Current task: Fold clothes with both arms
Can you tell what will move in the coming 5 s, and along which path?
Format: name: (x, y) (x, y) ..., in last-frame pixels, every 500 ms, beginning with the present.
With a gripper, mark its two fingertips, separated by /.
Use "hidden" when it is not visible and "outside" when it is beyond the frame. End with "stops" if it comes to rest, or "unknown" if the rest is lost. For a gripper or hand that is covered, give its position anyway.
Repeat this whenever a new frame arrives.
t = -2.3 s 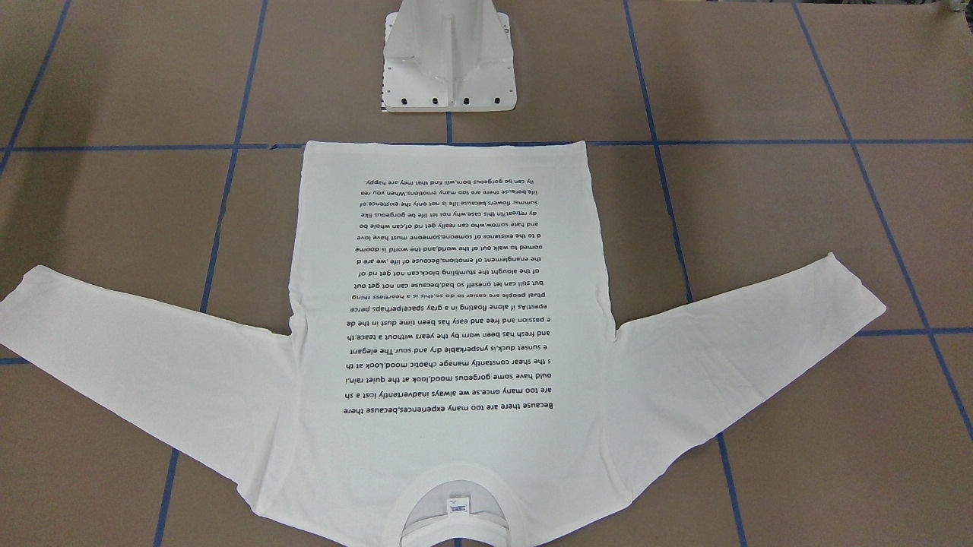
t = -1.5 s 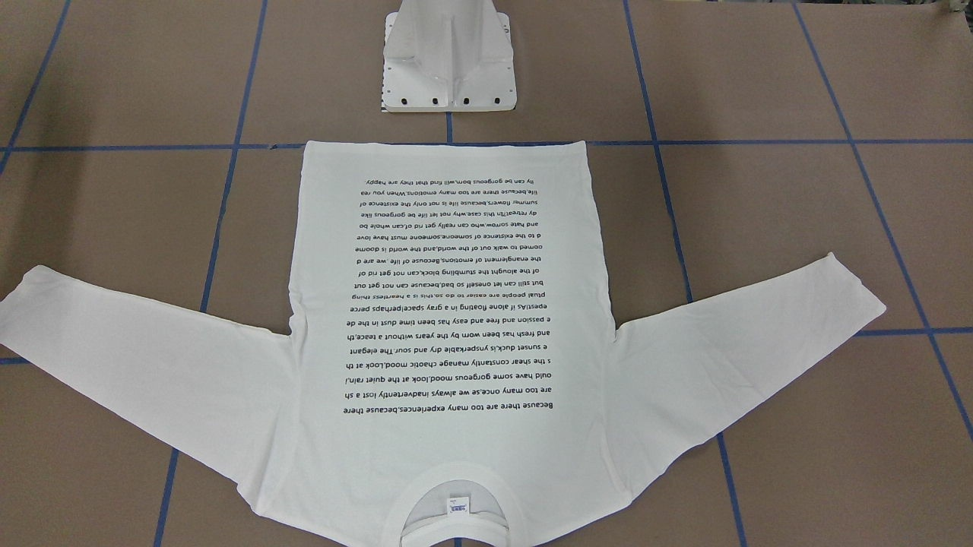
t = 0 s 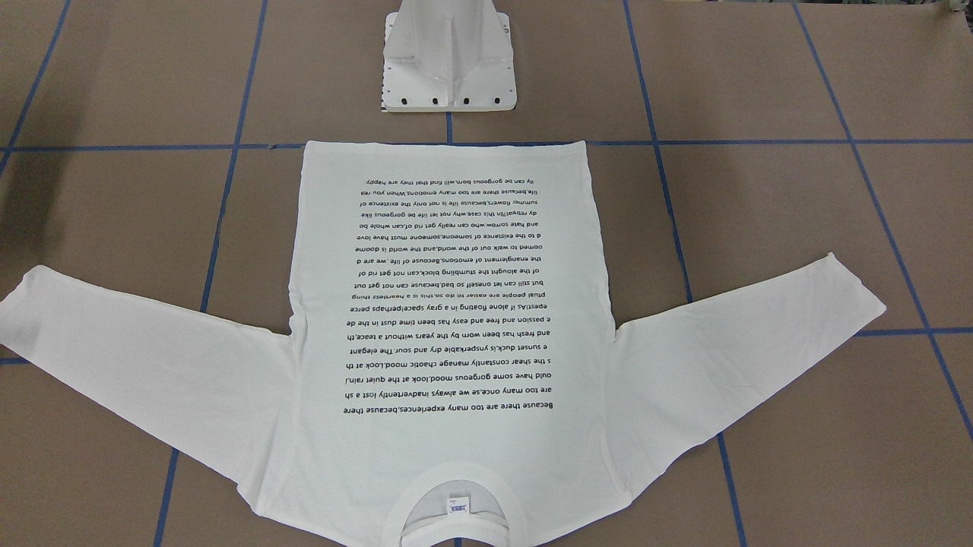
white long-sleeve shirt with printed text: (447, 352) (447, 352) (447, 352) (447, 352) (447, 352) (447, 351) (447, 348) (471, 352) (494, 356) stops
robot's right gripper: outside (4, 314)/outside (13, 314)/outside (12, 316)/outside (1, 320)/(1, 320) outside (12, 265)/(11, 265) (175, 252)/(174, 252) (419, 285)/(418, 285) (565, 311)/(564, 311) (600, 326)/(587, 324)

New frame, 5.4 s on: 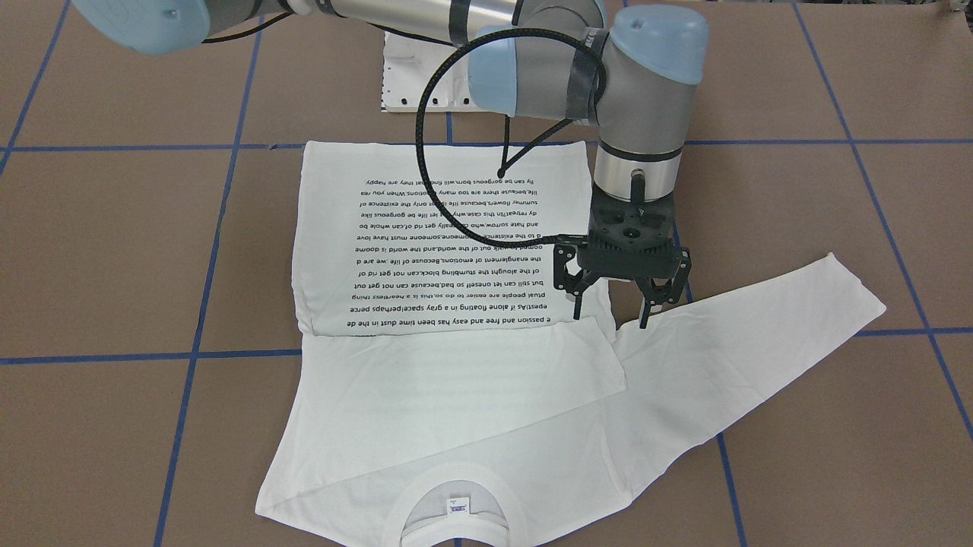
robot's left gripper: outside outside outside/(944, 196) (937, 256)/(879, 227) (881, 256)/(831, 230) (856, 260)/(811, 236) (848, 262)/(818, 246) (842, 263)/(816, 250) (835, 263)/(819, 255) (823, 257)/(823, 257) (836, 274)/(836, 274)
robot's right gripper: (637, 328)/(583, 321) (578, 364)/(500, 350) (409, 393)/(329, 392) (167, 358)/(84, 378) (5, 303)/outside outside stops

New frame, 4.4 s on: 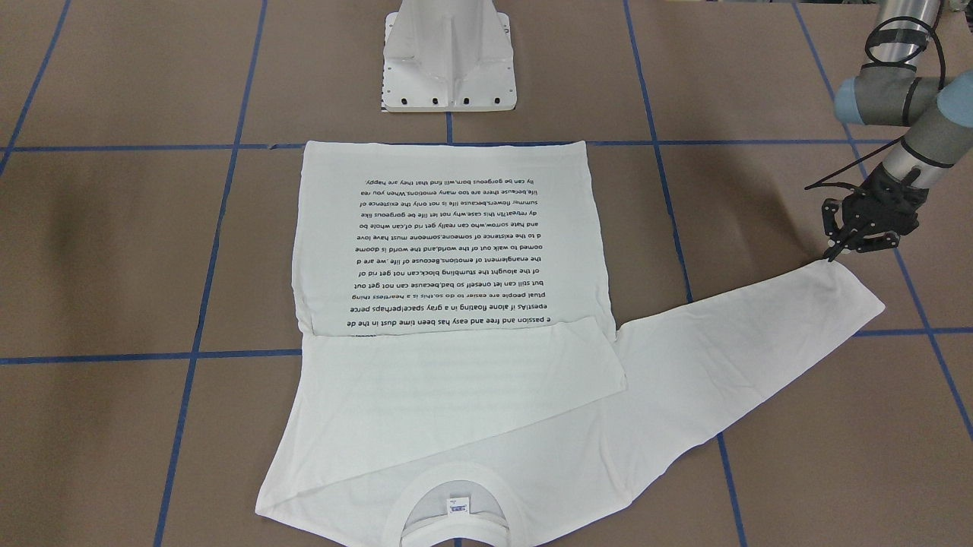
white long-sleeve shirt with printed text: (497, 356) (491, 357) (485, 358) (478, 358) (470, 356) (461, 354) stops
robot's left gripper: (826, 259)/(825, 258) (831, 266)/(831, 266) (828, 294)/(828, 294) (704, 301)/(703, 301) (476, 299)/(476, 299) (375, 297)/(374, 296) (366, 287)/(334, 265) (445, 309)/(392, 275) (593, 326)/(536, 288) (676, 328)/(618, 286) (693, 325)/(636, 283)
robot's right gripper: outside outside outside outside outside outside outside outside (150, 296)/(76, 320) (303, 316)/(235, 331) (401, 341)/(343, 348)

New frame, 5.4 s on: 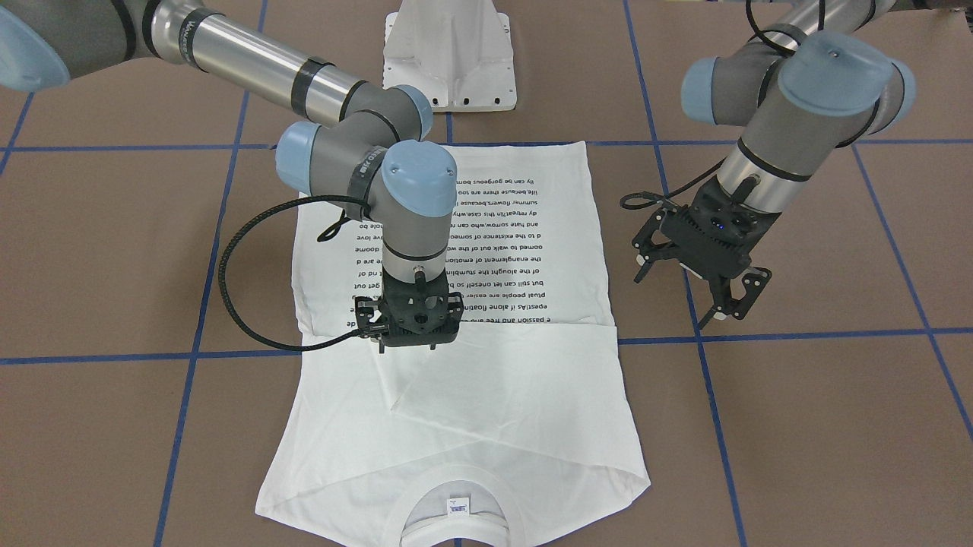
robot's left gripper: (698, 323)/(641, 282) (699, 323)/(642, 282) (699, 323)/(642, 282) (698, 323)/(642, 282) (697, 322)/(640, 282) (697, 322)/(639, 281) (695, 322)/(638, 281) (691, 321)/(634, 280) (689, 321)/(633, 280) (689, 320)/(632, 279) (703, 289)/(642, 255)
robot's right gripper: (430, 347)/(382, 351) (450, 339)/(409, 341) (455, 344)/(416, 346) (448, 346)/(421, 348) (443, 347)/(421, 349) (426, 350)/(425, 350) (383, 359)/(382, 360) (318, 378)/(317, 378) (283, 391)/(282, 391) (327, 385)/(280, 393) (348, 334)/(284, 344)

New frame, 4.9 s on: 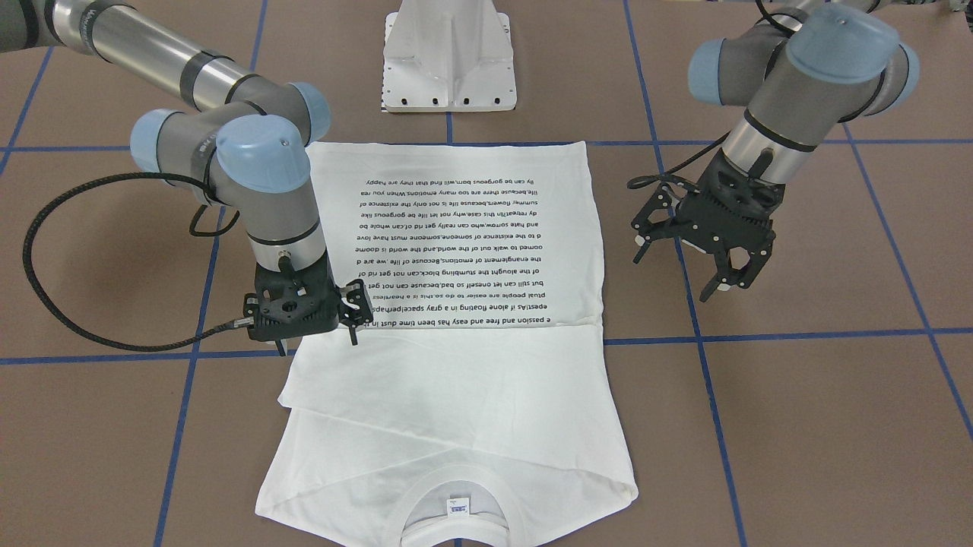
robot's left gripper: (700, 296)/(639, 262) (702, 214)/(647, 185) (655, 168)/(609, 146) (612, 155)/(573, 141) (593, 160)/(569, 153) (588, 158)/(565, 151) (582, 154)/(564, 148) (569, 147)/(568, 147) (560, 134)/(559, 134) stops
robot's right gripper: (352, 344)/(287, 355) (323, 222)/(265, 230) (326, 147)/(274, 153) (323, 140)/(271, 145) (323, 141)/(271, 146) (323, 141)/(271, 146) (323, 141)/(271, 146) (323, 140)/(272, 145) (323, 136)/(274, 139) (324, 136)/(277, 135) (327, 149)/(284, 146)

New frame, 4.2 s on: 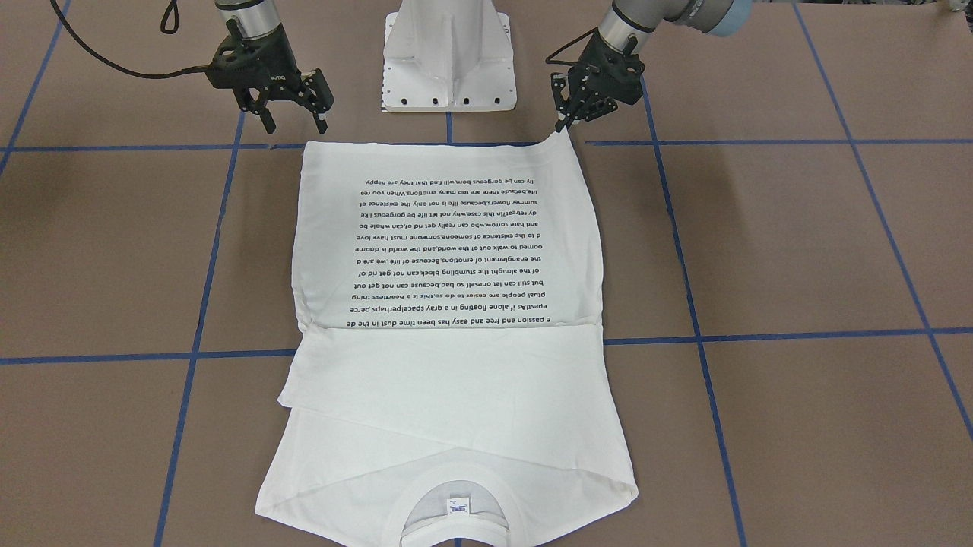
white long-sleeve shirt with printed text: (448, 351) (448, 351) (448, 351) (448, 351) (448, 351) (442, 310) (436, 267) (433, 260) (433, 277) (434, 295) (436, 312)
robot's left gripper: (559, 133)/(558, 132) (558, 132)/(557, 131) (557, 131)/(556, 131) (557, 131)/(556, 130) (557, 130)/(556, 130) (557, 126)/(556, 126) (571, 67)/(569, 66) (580, 39)/(578, 38) (603, 92)/(602, 92) (584, 144)/(582, 144) (592, 194)/(590, 193)
robot's right gripper: (323, 134)/(275, 135) (323, 143)/(277, 141) (329, 151)/(291, 149) (327, 154)/(299, 152) (329, 154)/(306, 153) (312, 146)/(310, 145) (281, 59)/(280, 59) (273, 43)/(272, 43) (250, 103)/(248, 103) (253, 169)/(251, 168) (251, 175)/(249, 175)

